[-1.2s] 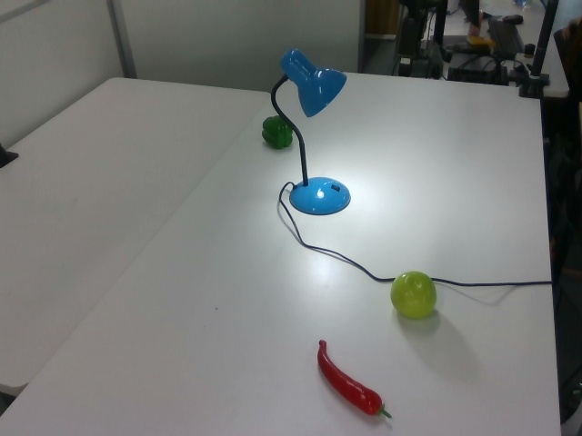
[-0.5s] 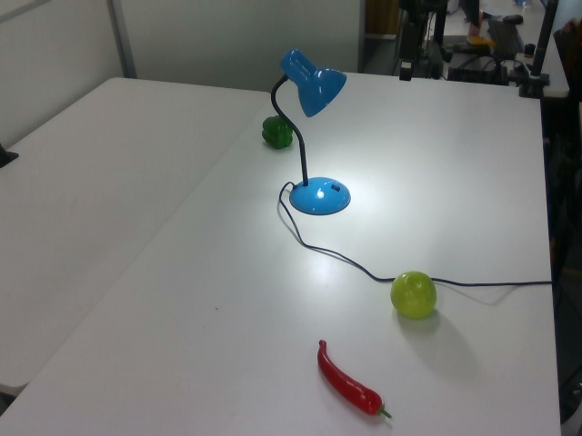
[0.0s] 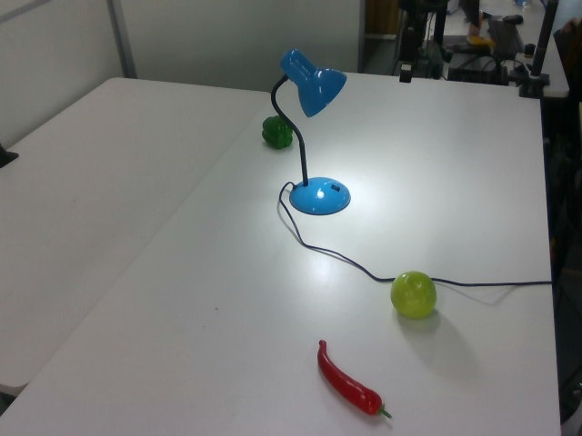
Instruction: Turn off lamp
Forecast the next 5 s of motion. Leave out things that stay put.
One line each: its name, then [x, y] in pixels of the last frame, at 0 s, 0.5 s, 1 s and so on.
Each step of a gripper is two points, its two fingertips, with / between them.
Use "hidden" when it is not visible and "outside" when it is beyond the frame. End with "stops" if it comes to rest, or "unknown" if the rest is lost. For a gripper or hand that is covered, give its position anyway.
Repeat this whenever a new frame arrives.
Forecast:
gripper: [410, 69]/[405, 81] [408, 77]/[406, 82] [407, 80]/[407, 80] [406, 82]/[406, 82] [409, 93]/[409, 93] [400, 117]/[400, 117] [383, 141]/[383, 141] [366, 154]/[366, 154] [355, 164]/[355, 165] [348, 173]/[348, 173] [346, 183]/[345, 183]

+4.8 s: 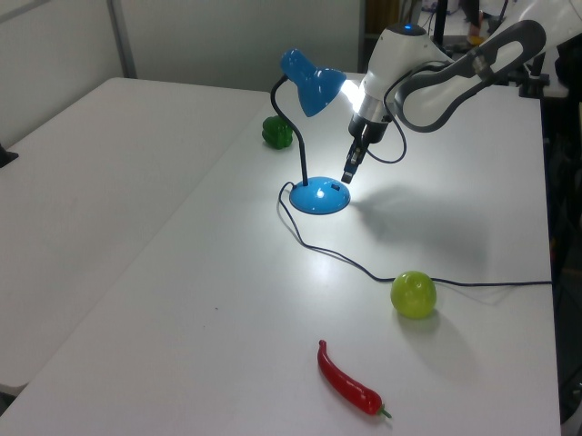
gripper: [346, 182]/[345, 182] [343, 182]/[343, 182] [340, 185]/[340, 185] [339, 187]/[339, 187] [339, 187]/[339, 188] [341, 189]/[341, 189] [363, 186]/[363, 186] [394, 162]/[393, 169] [415, 119]/[408, 139] [428, 80]/[414, 97] [420, 73]/[407, 90]

